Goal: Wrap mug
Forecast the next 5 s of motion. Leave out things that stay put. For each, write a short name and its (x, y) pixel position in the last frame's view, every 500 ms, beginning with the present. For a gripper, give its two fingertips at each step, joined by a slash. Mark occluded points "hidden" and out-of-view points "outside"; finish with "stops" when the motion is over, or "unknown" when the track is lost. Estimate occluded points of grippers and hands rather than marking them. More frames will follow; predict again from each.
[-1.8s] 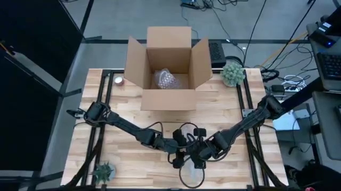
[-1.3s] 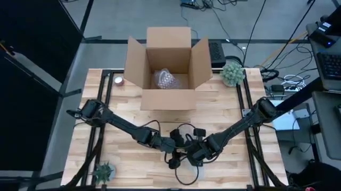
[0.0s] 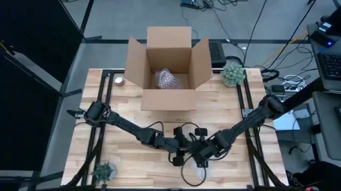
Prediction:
right gripper: (190, 152)/(190, 145) (194, 150)/(194, 141) (189, 154)/(189, 146) (193, 151)/(193, 144) (199, 150)/(199, 143) (202, 151)/(202, 143) (203, 153)/(203, 144) (198, 156)/(197, 147) (189, 154)/(189, 146) (194, 162)/(193, 154) (198, 170)/(197, 162)

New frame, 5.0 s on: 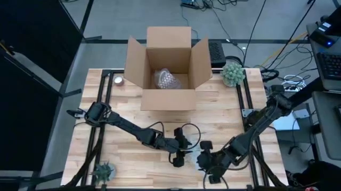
right gripper: (198, 170)/(197, 162) (192, 158)/(192, 154) (189, 157)/(188, 155) (194, 155)/(193, 152) (201, 147)/(201, 144) (190, 153)/(190, 150) (188, 153)/(188, 150) (196, 149)/(196, 146) (203, 147)/(204, 144) (199, 152)/(199, 149) (200, 154)/(200, 150)

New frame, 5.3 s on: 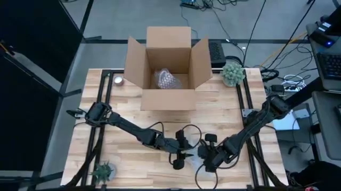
right gripper: (200, 157)/(200, 151) (196, 161)/(195, 156) (193, 163)/(192, 158) (190, 160)/(189, 157) (192, 156)/(192, 153) (198, 146)/(199, 143) (189, 150)/(190, 147) (194, 148)/(194, 145) (193, 155)/(193, 152) (189, 155)/(189, 151) (191, 153)/(191, 150)

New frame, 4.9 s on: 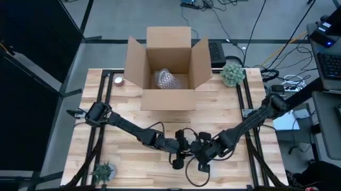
right gripper: (192, 153)/(192, 150) (189, 154)/(189, 150) (188, 154)/(188, 151) (189, 153)/(189, 150) (193, 151)/(193, 147) (198, 147)/(198, 144) (191, 148)/(191, 145) (194, 146)/(194, 143) (192, 154)/(193, 151) stops

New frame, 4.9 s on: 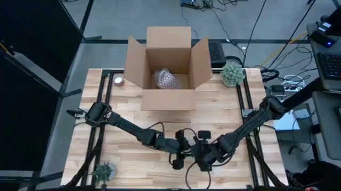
right gripper: (193, 155)/(193, 152) (196, 158)/(196, 154) (191, 159)/(191, 155) (198, 160)/(198, 156) (204, 161)/(205, 157) (211, 162)/(212, 158) (216, 171)/(217, 162) (211, 172)/(214, 164) (204, 170)/(208, 161) (198, 168)/(202, 159) (198, 166)/(202, 158)

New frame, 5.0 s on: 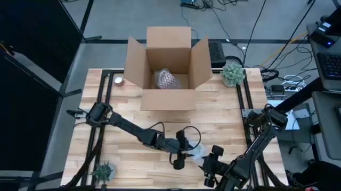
right gripper: (198, 166)/(202, 158) (201, 168)/(205, 159) (201, 168)/(204, 158) (201, 168)/(204, 158) (201, 168)/(203, 157) (199, 167)/(201, 155) (200, 165)/(200, 153) (198, 162)/(198, 150) (194, 157)/(195, 147) (189, 155)/(192, 145) (191, 152)/(194, 142)

